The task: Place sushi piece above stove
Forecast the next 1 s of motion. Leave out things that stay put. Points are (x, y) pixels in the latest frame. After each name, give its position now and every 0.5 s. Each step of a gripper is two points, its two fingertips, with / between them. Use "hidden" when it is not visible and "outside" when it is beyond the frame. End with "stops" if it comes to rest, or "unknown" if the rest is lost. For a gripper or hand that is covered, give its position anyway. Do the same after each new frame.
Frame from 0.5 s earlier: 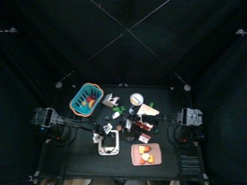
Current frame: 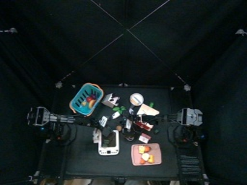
left gripper: (110, 128)/(102, 139) (109, 118)/(104, 130) (108, 115)/(104, 127)

